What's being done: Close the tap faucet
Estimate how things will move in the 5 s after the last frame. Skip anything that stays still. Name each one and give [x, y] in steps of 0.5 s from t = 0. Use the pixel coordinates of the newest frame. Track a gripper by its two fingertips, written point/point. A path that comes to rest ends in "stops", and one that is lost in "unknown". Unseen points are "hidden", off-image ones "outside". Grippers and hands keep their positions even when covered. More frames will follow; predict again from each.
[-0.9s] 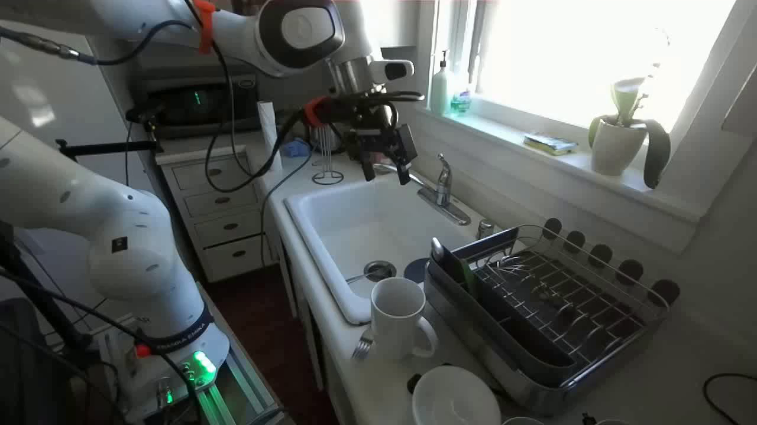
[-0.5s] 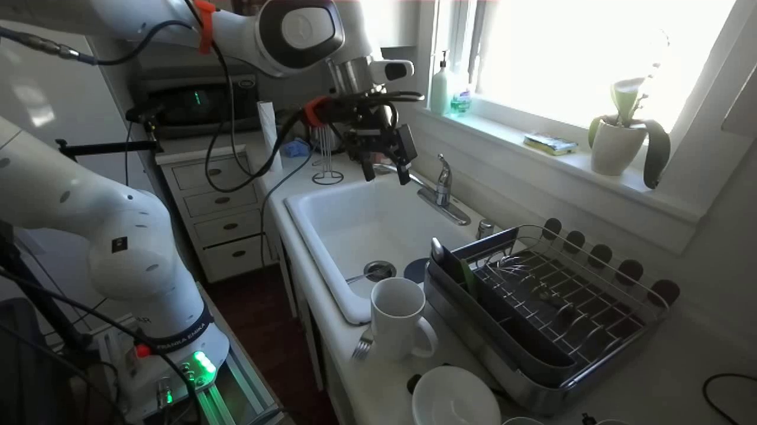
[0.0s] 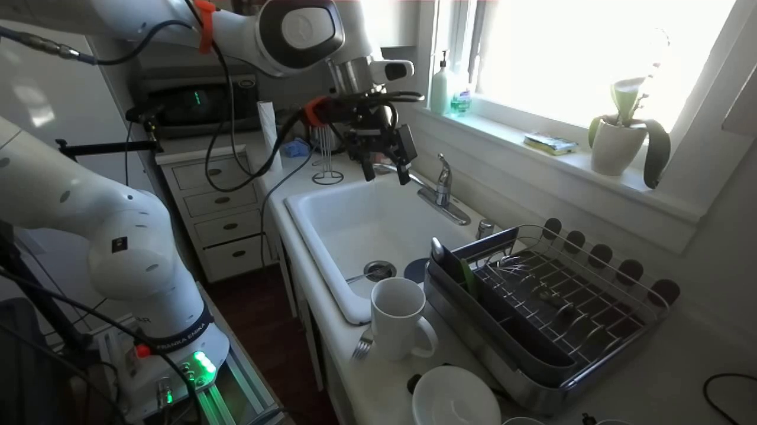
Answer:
gripper: [406, 183]/[374, 180] [424, 165]/[394, 158] [440, 141]/[410, 137] [452, 139]/[424, 137] [448, 142]/[436, 141] [442, 147]/[441, 147] [442, 153]/[442, 153] [439, 161]/[438, 161] [439, 160]/[439, 160] [428, 149]/[421, 147] [395, 147]/[373, 139]

